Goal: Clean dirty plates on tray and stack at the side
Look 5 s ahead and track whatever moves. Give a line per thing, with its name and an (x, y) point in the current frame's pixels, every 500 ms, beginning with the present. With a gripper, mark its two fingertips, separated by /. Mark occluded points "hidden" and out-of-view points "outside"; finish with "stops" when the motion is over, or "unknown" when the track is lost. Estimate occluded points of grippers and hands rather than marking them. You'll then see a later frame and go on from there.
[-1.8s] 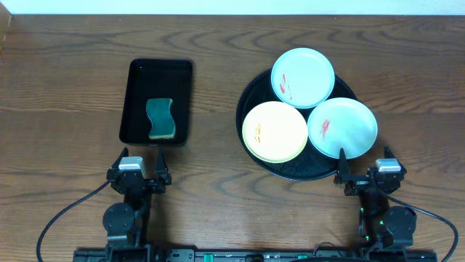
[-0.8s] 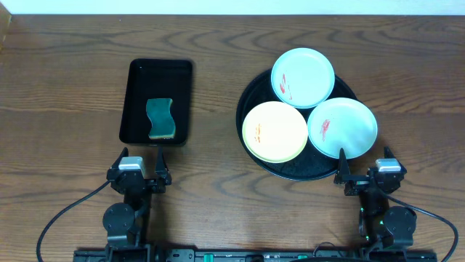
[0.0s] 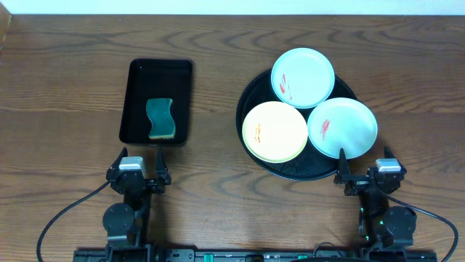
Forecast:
green and yellow sponge: (161, 119) (161, 119) (161, 119) (161, 119) (161, 119) (161, 119) (161, 119) (161, 119) (155, 103) (147, 80) (140, 61)
robot's left gripper: (134, 146)/(167, 148) (163, 143)/(191, 166) (150, 121)/(182, 130) (143, 107)/(174, 103) (150, 106)/(177, 102) (152, 115)/(178, 109) (152, 119)/(177, 113) (160, 123)/(174, 119) (165, 122)/(167, 122) (152, 73)/(155, 73) (145, 52)/(148, 51)

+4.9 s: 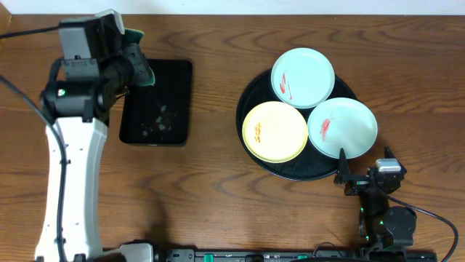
green and yellow sponge: (139, 58) (145, 72) (148, 80) (141, 68) (182, 73) (245, 107) (278, 129) (278, 125) stops
robot's left gripper: (143, 52)/(146, 51) (158, 93)/(160, 93) (137, 52)/(140, 51) (150, 89)/(152, 88) (173, 58)/(176, 58) (280, 117)/(282, 118) (284, 130)/(287, 130) (273, 125)/(292, 126) (268, 105)/(295, 109) (204, 120)/(235, 119) (198, 127)/(228, 126)
robot's right gripper: (343, 150)/(384, 148) (343, 150)/(384, 148) (343, 150)/(384, 148) (343, 150)/(384, 148) (343, 150)/(384, 148) (343, 150)/(384, 148) (343, 150)/(384, 148) (343, 150)/(384, 148) (343, 150)/(384, 148) (329, 152)/(364, 140) (355, 158)/(380, 136)

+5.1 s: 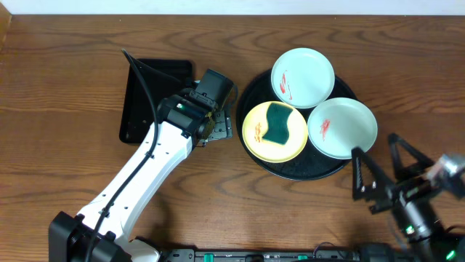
robot's left gripper: (198, 127)/(228, 126) (200, 133)/(231, 132) (205, 135)/(235, 134) (206, 134)/(236, 133) (206, 134)/(236, 133) (207, 132)/(237, 131) (208, 130)/(238, 129) (208, 129)/(238, 128) (208, 129)/(239, 128) (233, 122)/(253, 121) (245, 126)/(270, 131)
robot's right gripper: (357, 145)/(390, 134) (321, 121)/(345, 116) (302, 131)/(336, 135) (302, 106)/(338, 109) (301, 111)/(317, 109) (293, 116)/(307, 112) (297, 119)/(306, 116) (300, 121)/(304, 120) (301, 123)/(302, 123) (300, 123)/(300, 123) (297, 123)/(297, 123)

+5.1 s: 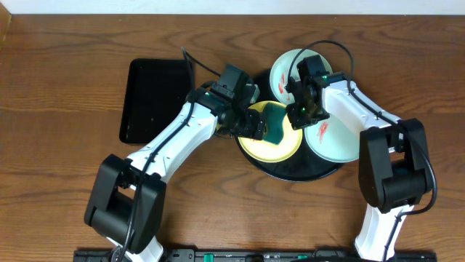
green and yellow sponge: (273, 123) (269, 127) (267, 128) (266, 128) (265, 129) (262, 129) (254, 128) (247, 126) (248, 127) (245, 127) (243, 125)
yellow plate: (270, 132) (266, 135) (264, 137) (264, 137) (264, 137) (261, 136) (257, 136) (255, 136) (256, 137) (254, 133) (254, 130)
light blue plate with red streaks: (301, 79) (294, 80) (291, 81) (291, 81) (291, 81) (291, 82) (290, 84) (289, 84) (287, 84) (292, 85) (297, 87)
light blue plate with red smear: (339, 132) (334, 131) (332, 131) (332, 131) (332, 131) (330, 133) (325, 138) (324, 139) (324, 137) (323, 142) (322, 145)
round black tray: (296, 122) (291, 124) (288, 125) (288, 125) (288, 125) (287, 126) (283, 128) stops
robot's left gripper: (246, 126)/(271, 133) (261, 119)/(284, 129) (255, 119)/(278, 126) (257, 126)/(276, 131) (260, 128)/(279, 132) (267, 135)/(271, 135) (251, 135)/(254, 135) (233, 126)/(236, 126) (253, 128)/(256, 127) (251, 134)/(254, 133) (246, 130)/(249, 129)
robot's right gripper: (297, 123)/(297, 123) (292, 125)/(292, 125) (290, 126)/(290, 126) (290, 126)/(290, 126) (290, 126)/(290, 126) (289, 126)/(289, 126) (283, 128)/(283, 128) stops

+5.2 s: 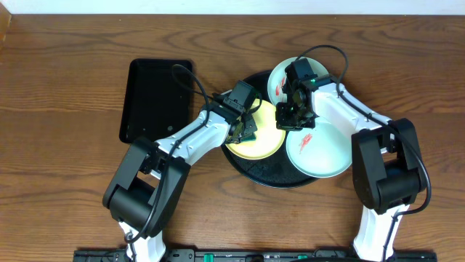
green and yellow sponge: (243, 124) (239, 124) (232, 119) (241, 111) (253, 113) (245, 116) (234, 107) (241, 112) (248, 117) (238, 120) (212, 120)
yellow plate: (254, 129) (252, 128) (252, 128) (252, 128) (252, 128) (251, 128) (251, 128) (252, 128) (252, 129) (254, 125) (259, 116)
robot's left gripper: (244, 132)/(247, 131) (236, 132)/(240, 131) (224, 127)/(227, 127) (238, 106)/(242, 105) (259, 116)/(262, 116) (247, 122)/(250, 121) (228, 113)/(232, 112) (238, 102)/(242, 101) (259, 124)/(262, 124) (235, 124)/(238, 124) (211, 99)/(215, 98)

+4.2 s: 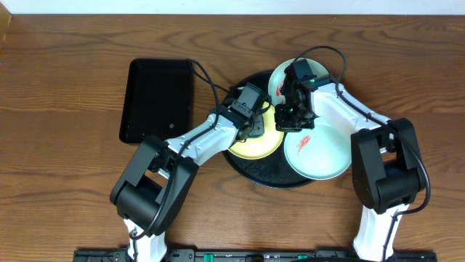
green and yellow sponge: (252, 120) (226, 120) (199, 121) (176, 122) (172, 122) stops
yellow plate: (252, 129) (257, 121) (261, 113) (268, 102) (271, 89) (275, 75) (275, 71) (292, 74) (351, 88) (398, 99) (395, 99)
robot's left gripper: (251, 126)/(254, 126) (223, 119)/(226, 119) (197, 97)/(201, 97) (176, 120)/(180, 119) (171, 120)/(175, 119) stops
robot's right gripper: (283, 130)/(283, 130) (283, 130)/(283, 130) (284, 125)/(284, 125) (306, 90)/(306, 90) (298, 62)/(298, 62) (297, 56)/(297, 56) (299, 57)/(299, 57) (335, 67)/(335, 67) (439, 100)/(439, 100) (422, 114)/(426, 120) (409, 64)/(431, 82)

